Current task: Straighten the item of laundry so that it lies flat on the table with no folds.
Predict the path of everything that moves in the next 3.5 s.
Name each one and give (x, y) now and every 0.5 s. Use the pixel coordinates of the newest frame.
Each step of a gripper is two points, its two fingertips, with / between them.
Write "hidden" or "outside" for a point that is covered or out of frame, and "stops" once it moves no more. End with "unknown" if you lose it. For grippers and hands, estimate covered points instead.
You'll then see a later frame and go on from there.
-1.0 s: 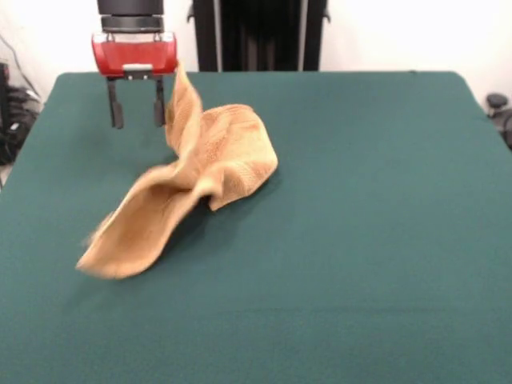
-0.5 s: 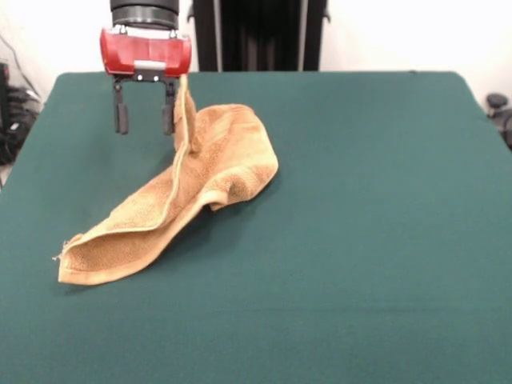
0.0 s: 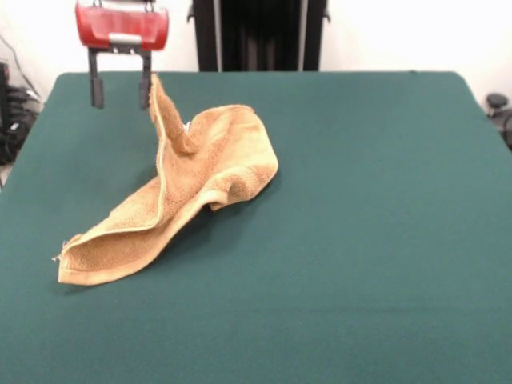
gripper: (141, 103)/(106, 102) (108, 43)/(70, 40) (100, 21)/(62, 15) (159, 69)/(122, 66) (207, 99)/(174, 100) (225, 112)/(194, 114) (233, 114)/(200, 117) (211, 115)/(178, 117)

